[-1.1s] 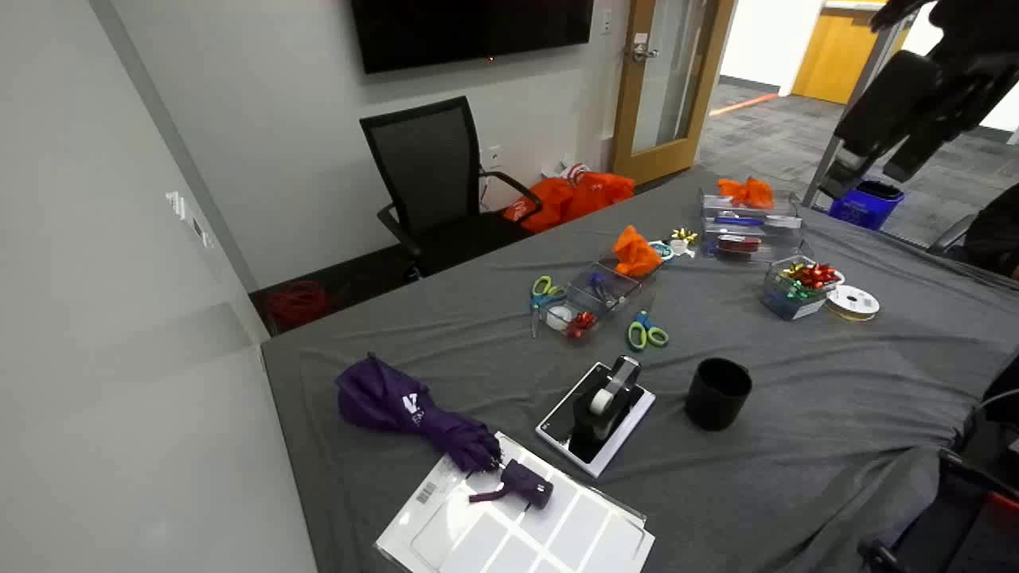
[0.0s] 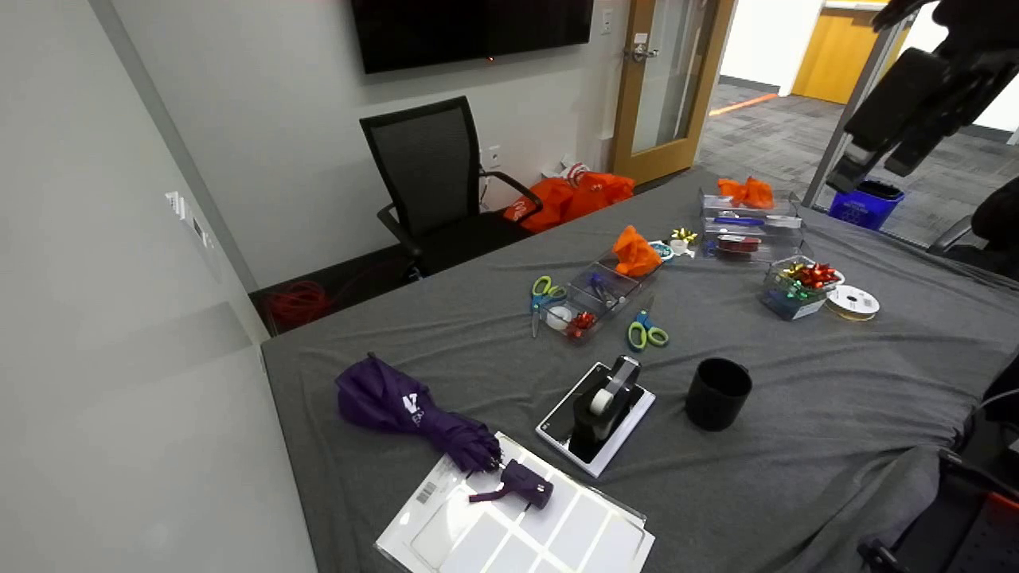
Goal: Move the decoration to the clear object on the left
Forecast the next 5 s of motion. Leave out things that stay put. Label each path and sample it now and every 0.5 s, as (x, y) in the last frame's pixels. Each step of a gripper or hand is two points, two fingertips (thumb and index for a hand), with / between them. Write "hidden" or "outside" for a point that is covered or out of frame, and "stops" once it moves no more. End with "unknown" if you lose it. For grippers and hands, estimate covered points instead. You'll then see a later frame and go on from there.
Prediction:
gripper: (891, 162)/(841, 178) (898, 152)/(869, 162) (875, 137)/(847, 149) (878, 140)/(847, 153) (889, 193)/(848, 209) (871, 232)/(830, 245) (861, 226)/(821, 238) (856, 245)/(817, 251) (853, 261)/(814, 260) (851, 268)/(812, 266) (832, 272)/(813, 271)

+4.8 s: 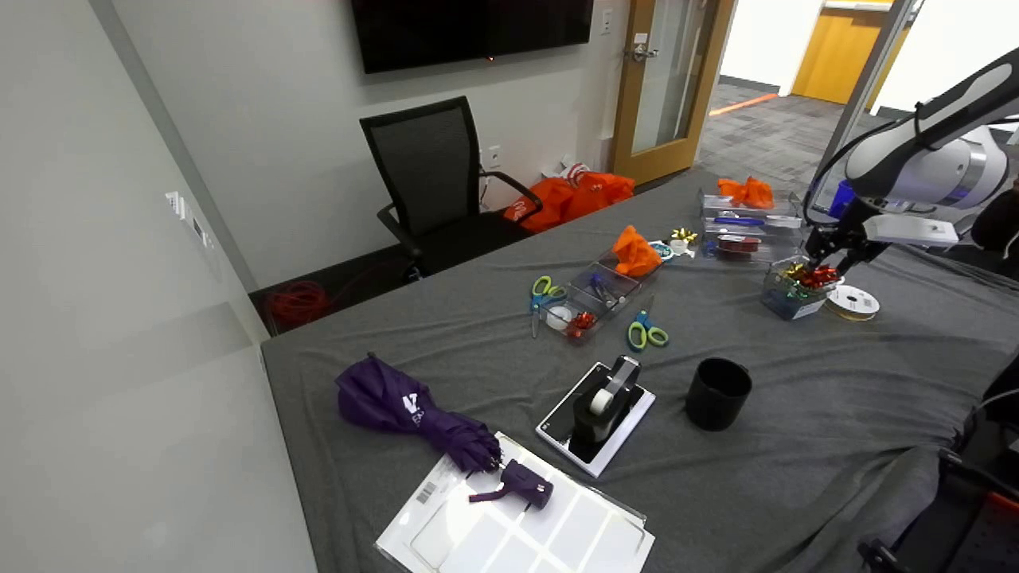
red gift bow: (817, 277) (813, 280) (809, 272) (801, 245) (755, 233) (737, 237) (679, 251) (621, 267) (604, 281) (587, 286) (590, 309)
human hand: outside outside outside outside outside (1014, 134)/(997, 148) (982, 154)/(962, 164) (950, 174)/(927, 180) (960, 185)/(939, 188) (966, 191)/(945, 194) (1008, 148)/(992, 161)
gripper: (839, 272)/(812, 270) (824, 273)/(819, 272) (820, 264)/(820, 264) (817, 236)/(817, 236) (768, 227)/(768, 227) (750, 228)/(750, 228) (673, 240)/(672, 239) (631, 260)/(630, 260) (616, 275)/(615, 275) (597, 280)/(596, 280) (600, 287)/(586, 280)

